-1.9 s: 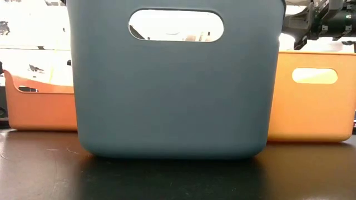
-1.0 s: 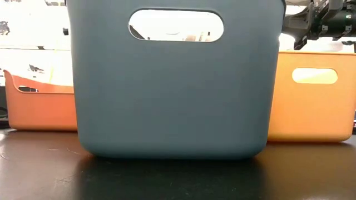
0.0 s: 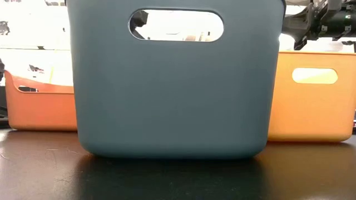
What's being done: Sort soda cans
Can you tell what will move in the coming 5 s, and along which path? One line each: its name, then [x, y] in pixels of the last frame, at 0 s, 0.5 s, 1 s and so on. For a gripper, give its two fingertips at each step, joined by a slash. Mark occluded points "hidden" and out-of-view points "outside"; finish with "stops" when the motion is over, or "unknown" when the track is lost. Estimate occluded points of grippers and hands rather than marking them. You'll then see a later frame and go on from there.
red-orange plastic bin: [68, 103] [72, 103] [77, 103] [81, 102] stops
left gripper: [145, 64]/[139, 64] [143, 78]/[138, 78] [142, 88]/[137, 88] [143, 89]/[138, 89] [144, 91]/[139, 91] [145, 92]/[137, 92] [147, 87]/[137, 87] [149, 72]/[138, 72] [152, 40]/[141, 46] [149, 32]/[138, 26] [145, 41]/[137, 20]
right gripper: [255, 30]/[250, 32] [255, 30]/[250, 32] [255, 30]/[250, 32] [255, 30]/[250, 32] [255, 30]/[250, 32] [255, 30]/[250, 32] [255, 30]/[250, 32] [255, 32]/[250, 34] [253, 39]/[249, 41] [251, 58]/[246, 58] [251, 82]/[244, 80]

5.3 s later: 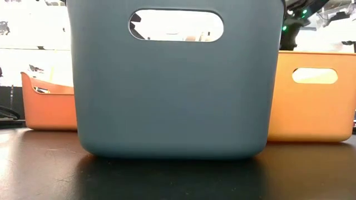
right gripper: [253, 97]/[244, 94] [251, 105]/[241, 102] [248, 112]/[237, 108] [244, 114]/[233, 111] [241, 115]/[231, 112] [239, 115]/[230, 112] [237, 115]/[230, 112] [238, 114]/[231, 111] [243, 109]/[235, 106] [247, 99]/[240, 95] [248, 78]/[240, 75]

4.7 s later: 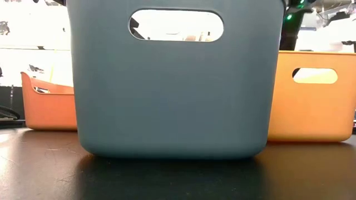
right gripper: [249, 93]/[242, 90] [246, 68]/[239, 66] [244, 56]/[237, 54] [243, 64]/[236, 62] [243, 72]/[236, 69] [246, 79]/[238, 76] [249, 86]/[240, 83] [250, 82]/[240, 80] [249, 72]/[239, 69] [248, 61]/[238, 58] [257, 49]/[244, 47]

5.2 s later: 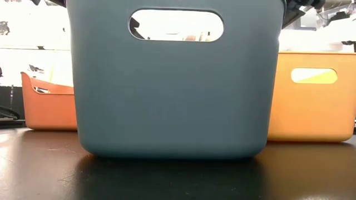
left gripper: [145, 41]/[140, 24] [145, 41]/[139, 18] [145, 41]/[139, 15] [145, 41]/[139, 17] [145, 41]/[138, 24] [145, 41]/[140, 22] stops
right gripper: [261, 46]/[248, 43] [275, 51]/[259, 47] [279, 46]/[261, 43] [286, 34]/[269, 30] [316, 27]/[302, 10] outside outside outside outside outside outside

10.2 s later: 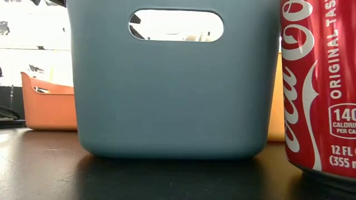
right gripper: outside outside outside outside outside [214, 64]/[206, 62] [205, 79]/[196, 77] [202, 97]/[192, 94] [204, 90]/[195, 87] [208, 77]/[200, 75] [211, 67]/[203, 64]

